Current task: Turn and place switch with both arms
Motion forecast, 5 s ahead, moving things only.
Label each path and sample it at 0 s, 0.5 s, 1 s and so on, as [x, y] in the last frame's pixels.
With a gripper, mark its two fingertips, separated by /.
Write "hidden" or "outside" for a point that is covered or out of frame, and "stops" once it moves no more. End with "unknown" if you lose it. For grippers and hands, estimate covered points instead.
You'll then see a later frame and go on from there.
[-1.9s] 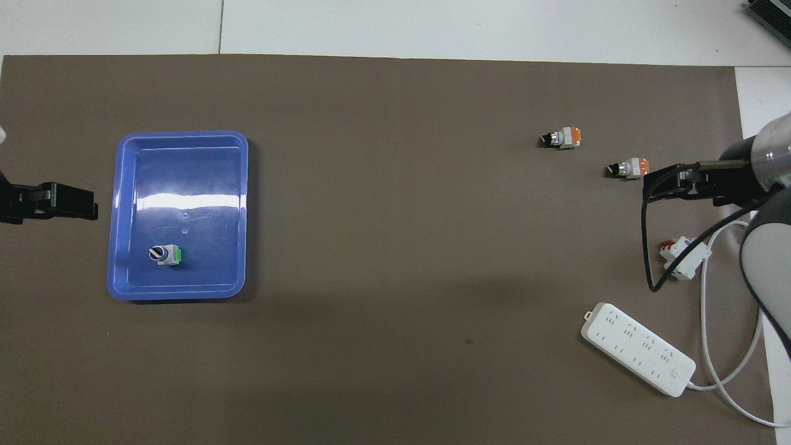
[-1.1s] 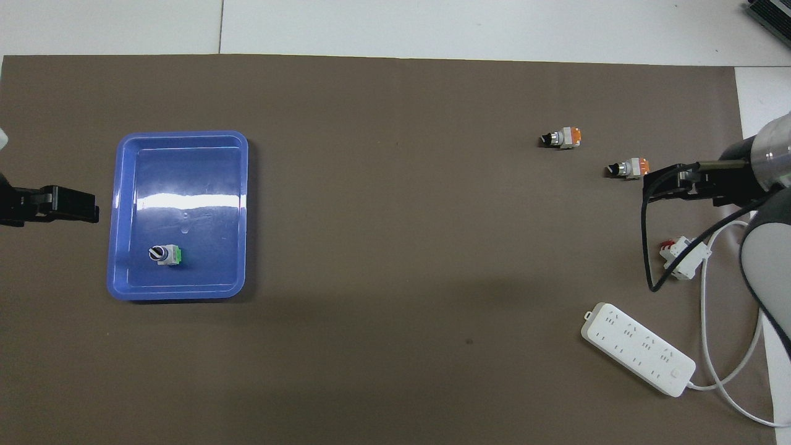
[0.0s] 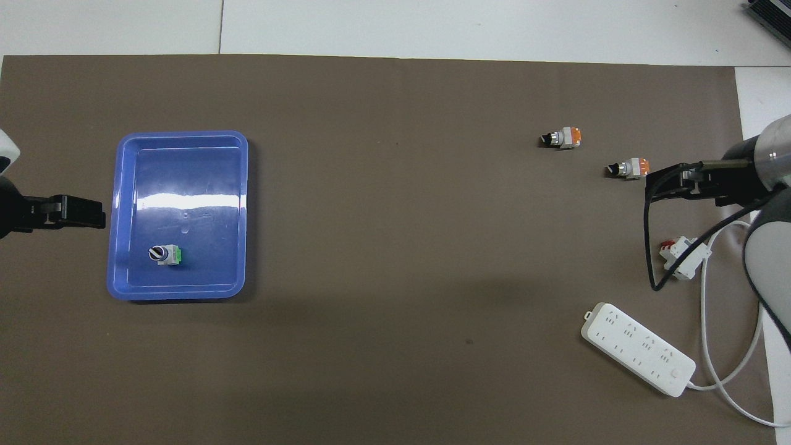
rotary switch with black knob and orange block: [628, 168] [628, 168] [628, 168] [628, 168] [628, 168] [628, 168] [628, 168] [628, 169] [614, 153] [558, 156] [496, 158]
robot's left gripper: [94, 222]/[24, 227] [94, 223]/[25, 228] [96, 225]/[27, 230] [97, 225]/[29, 230] [98, 224]/[30, 229] [98, 225]/[30, 230] [99, 226]/[31, 230] [100, 227]/[32, 232] [103, 230]/[36, 234] [140, 221]/[92, 231] [216, 205]/[185, 224]
robot's right gripper: [716, 198]/[650, 195] [717, 189]/[652, 193] [697, 158]/[648, 187] [666, 133]/[649, 179] [638, 139]/[643, 182] [626, 147]/[638, 187] [628, 151]/[641, 190] [629, 160]/[635, 179] [613, 144]/[617, 163] [557, 147]/[563, 167] [495, 148]/[500, 170]

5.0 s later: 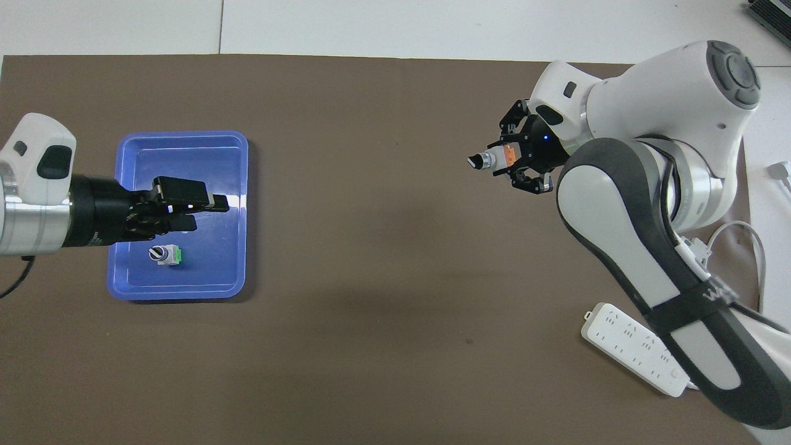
rotary switch with black knob and orange block: [493, 158] [442, 164] [407, 172] [392, 175] [392, 174] [393, 173] stops
robot's left gripper: [220, 204]/[190, 223] [308, 174]/[289, 202] [356, 161]/[344, 186] [362, 158]/[353, 178] [365, 157]/[358, 172] [363, 160]/[360, 168] [364, 161]/[361, 166] [364, 161]/[363, 167] [365, 162]/[366, 169] [363, 166]/[365, 172] [362, 170]/[365, 175]
robot's right gripper: [492, 148]/[497, 171] [442, 152]/[445, 177] [406, 161]/[409, 186] [391, 163]/[392, 189] [391, 162]/[391, 188] [391, 161]/[392, 187] stops

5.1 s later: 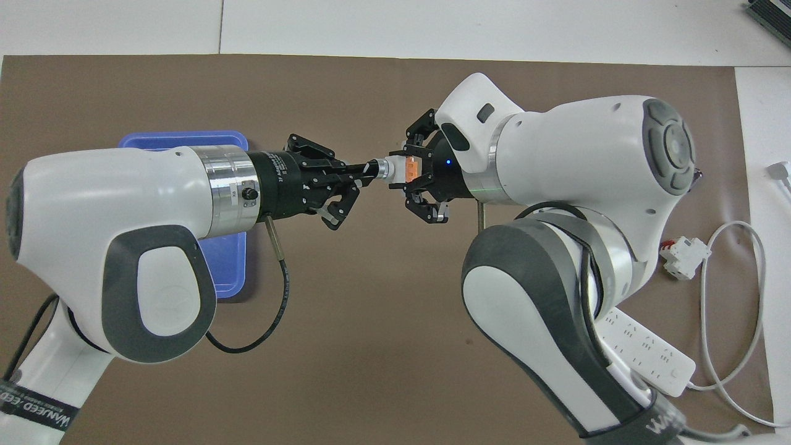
rotary switch with black knob and orange block: [395, 168] [393, 167] [373, 159] [351, 162] [316, 167] [238, 183] [198, 227] [177, 237] [189, 226] [178, 193] [176, 187]
robot's left gripper: [361, 170]/[365, 175] [361, 171]/[365, 175] [344, 161]/[347, 166] [327, 165]/[330, 171] [286, 161]/[287, 167] [208, 175]/[206, 180] [172, 221]/[168, 224] [158, 228]/[153, 229] [143, 213]/[123, 216] [123, 211]/[58, 219] [104, 209]/[34, 218]
robot's right gripper: [395, 156]/[394, 183] [394, 154]/[393, 184] [396, 141]/[394, 203] [409, 137]/[403, 198] [448, 128]/[436, 189] [528, 107]/[503, 166] [616, 107]/[563, 139] [712, 150]/[648, 150] [744, 194]/[675, 186] [731, 198]/[662, 191] [728, 201]/[660, 194]

